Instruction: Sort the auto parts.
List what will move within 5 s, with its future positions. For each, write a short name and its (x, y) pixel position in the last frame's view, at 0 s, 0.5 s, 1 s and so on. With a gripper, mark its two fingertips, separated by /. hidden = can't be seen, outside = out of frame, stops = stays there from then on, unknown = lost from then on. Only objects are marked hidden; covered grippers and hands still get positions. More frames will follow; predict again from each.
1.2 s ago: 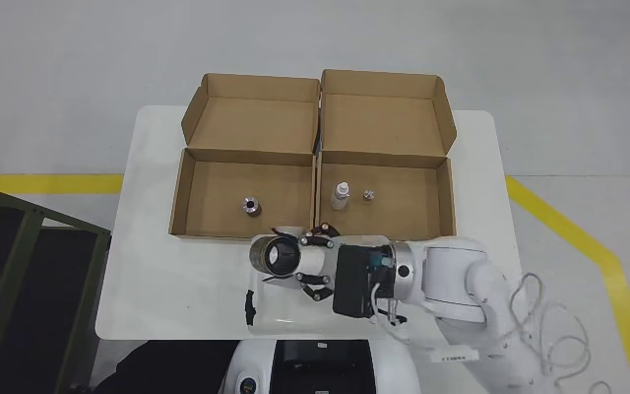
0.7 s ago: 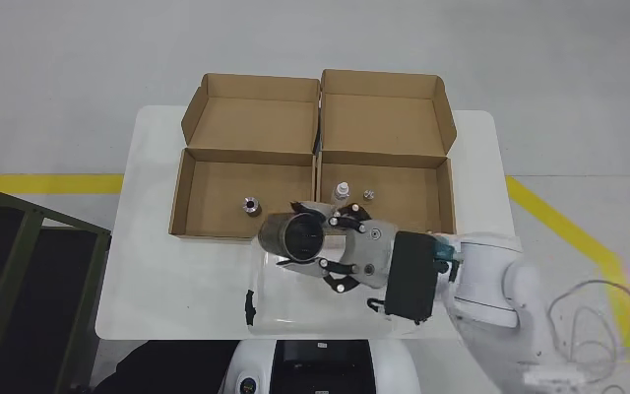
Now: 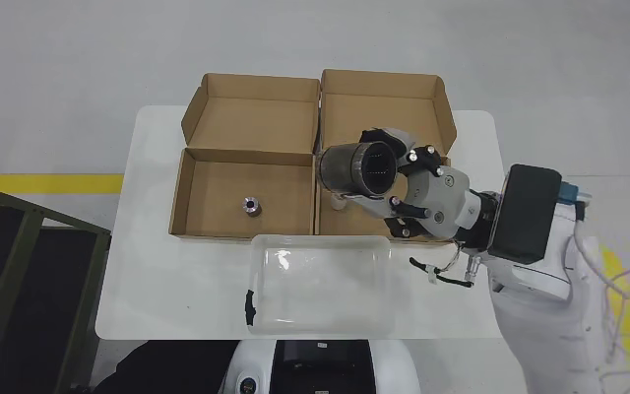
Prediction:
dark hollow metal cylinder: (357, 168) (352, 168) (317, 185) (294, 201) (278, 201) (274, 198) (277, 196) (282, 197) stops
robot's right gripper: (346, 195)/(366, 136) (347, 188)/(367, 133) (300, 205)/(316, 160) (282, 218)/(294, 182) (266, 217)/(276, 184) (262, 211)/(273, 183) (267, 207)/(278, 181) (269, 204)/(280, 180) (269, 210)/(283, 178) (258, 224)/(281, 165) (276, 240)/(303, 167)

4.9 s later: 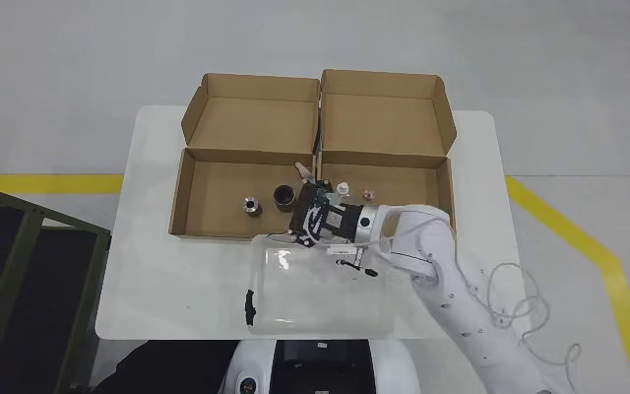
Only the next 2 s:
robot's right gripper: (269, 241)/(294, 168) (333, 223)/(369, 158) (390, 216)/(434, 165) (445, 217)/(500, 179) (475, 225)/(539, 191)

